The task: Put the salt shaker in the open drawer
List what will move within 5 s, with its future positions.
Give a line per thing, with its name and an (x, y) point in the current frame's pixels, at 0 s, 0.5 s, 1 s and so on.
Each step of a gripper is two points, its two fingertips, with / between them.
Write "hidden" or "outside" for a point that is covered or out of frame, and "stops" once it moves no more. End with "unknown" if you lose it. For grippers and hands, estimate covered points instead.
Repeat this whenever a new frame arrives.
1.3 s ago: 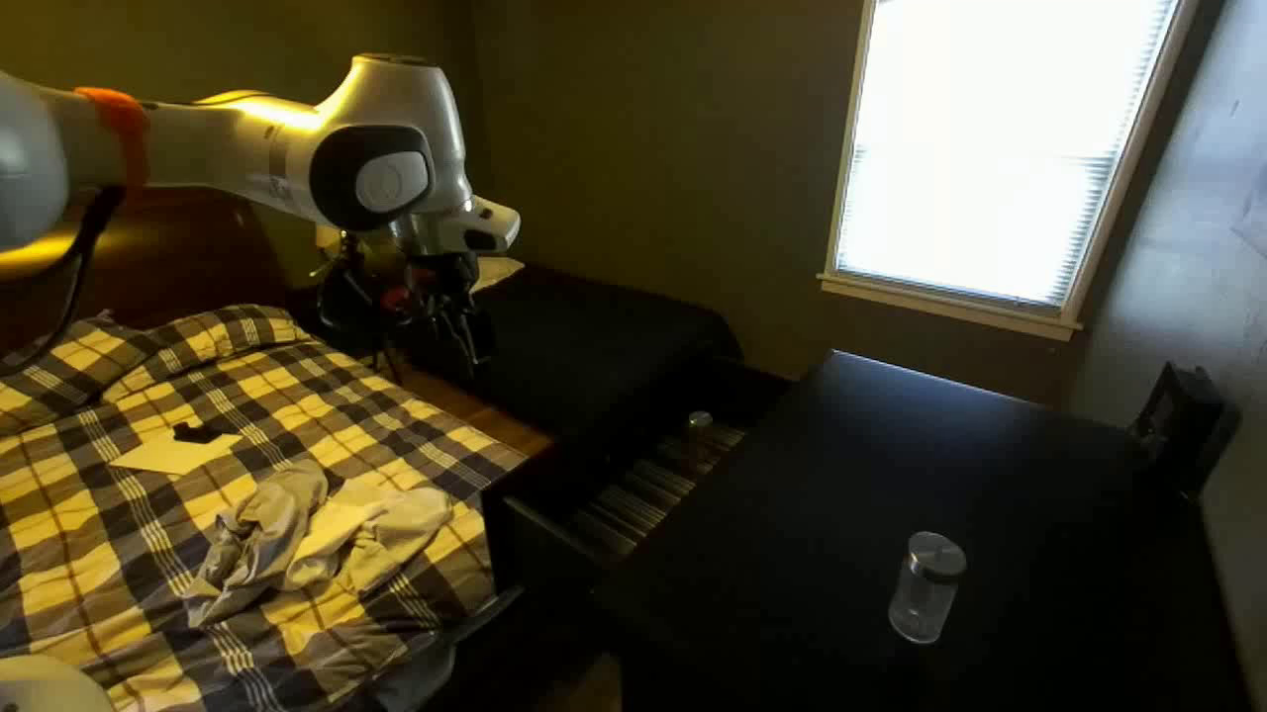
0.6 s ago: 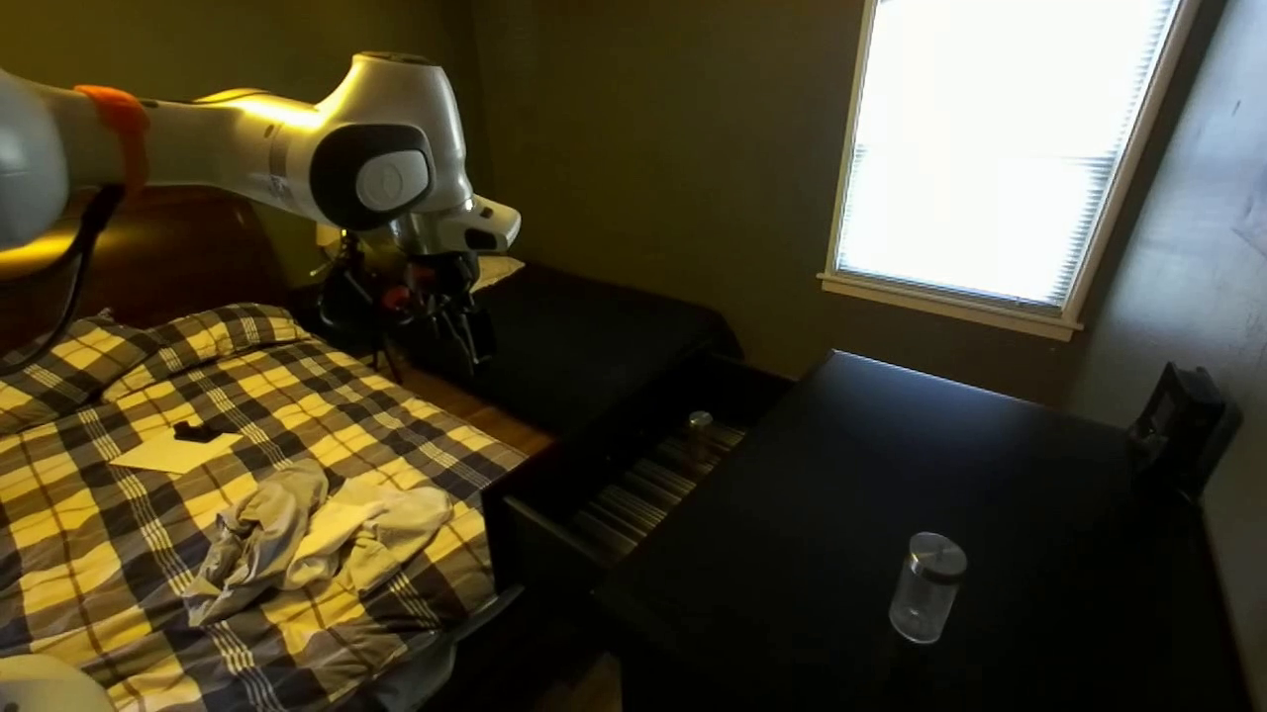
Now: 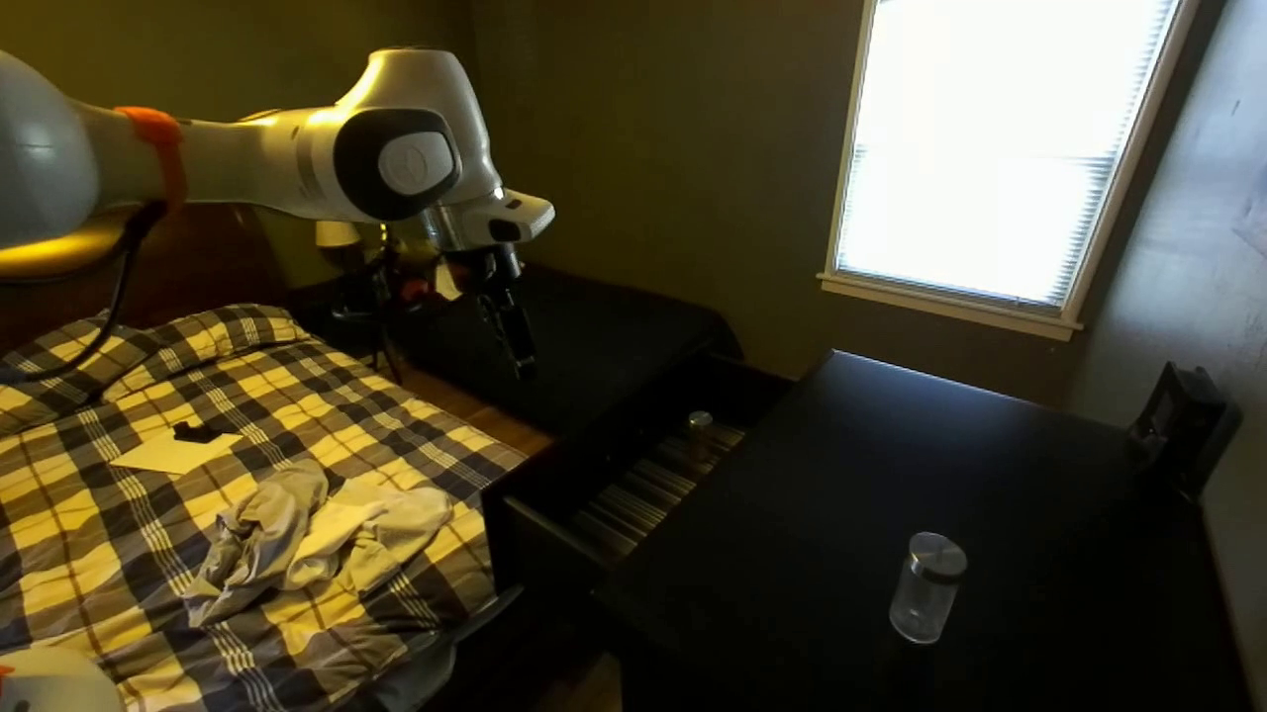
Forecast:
clear salt shaker: (926, 587) (926, 587) (926, 587) (926, 587) (926, 587) (926, 587) (926, 587) (926, 587) (926, 587) (869, 530) (804, 465)
gripper: (530, 377)/(508, 348) (627, 402)/(619, 368) (704, 460)/(714, 408) (766, 515)/(783, 448) (765, 513)/(782, 447) (826, 569)/(836, 494) (878, 577)/(872, 499) (931, 585)/(915, 507) (956, 602)/(939, 536) (950, 599)/(938, 558) (881, 525)/(871, 490)

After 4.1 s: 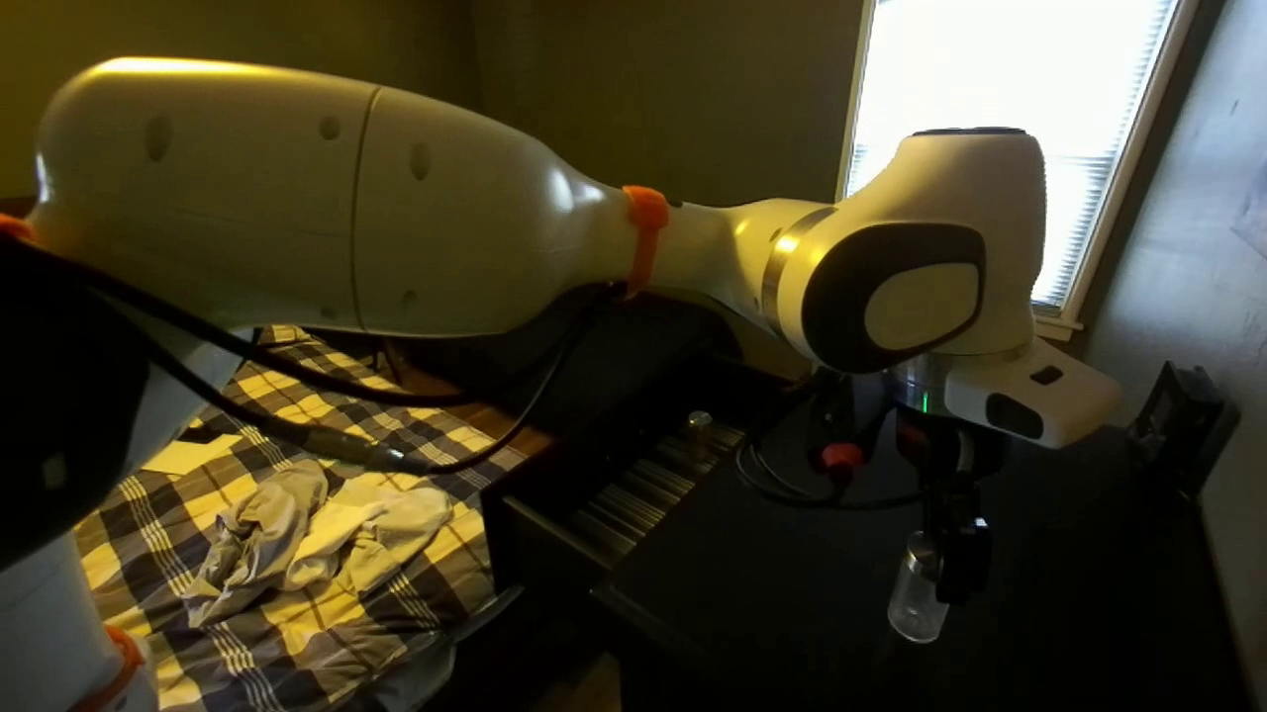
clear salt shaker: (926, 587) (861, 522) (795, 456) (723, 398) (667, 387) (658, 390) (654, 399) (660, 419) (677, 442) (690, 466) (691, 481)
gripper: (957, 602)/(941, 542) (942, 597)/(931, 556) (870, 508)/(860, 474) (747, 393)/(733, 370) (682, 384)/(667, 365) (683, 384)/(668, 365) (674, 393)/(657, 376) (681, 412)/(663, 397) (698, 435)/(680, 420) (709, 461)/(690, 447) (707, 477)/(686, 462)

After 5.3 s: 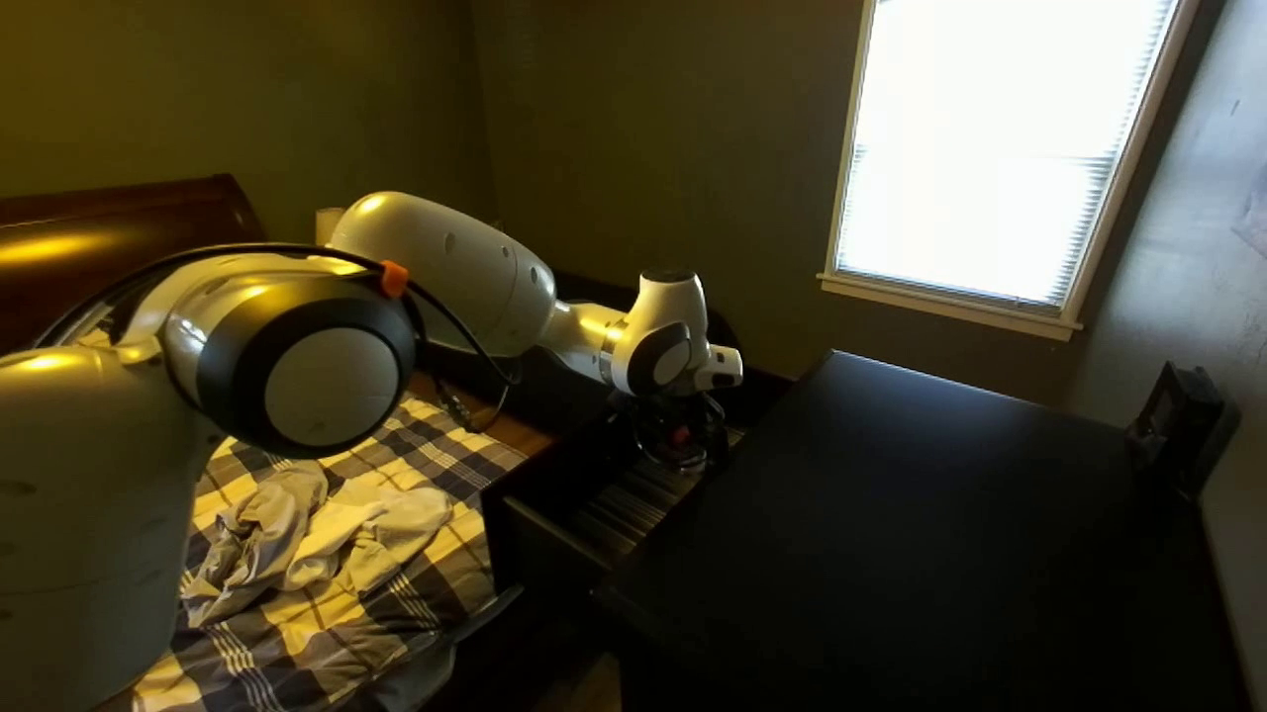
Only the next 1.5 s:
gripper: (711, 469)/(679, 448) (695, 435)/(658, 412) (685, 344)/(659, 319) (672, 294)/(650, 266)

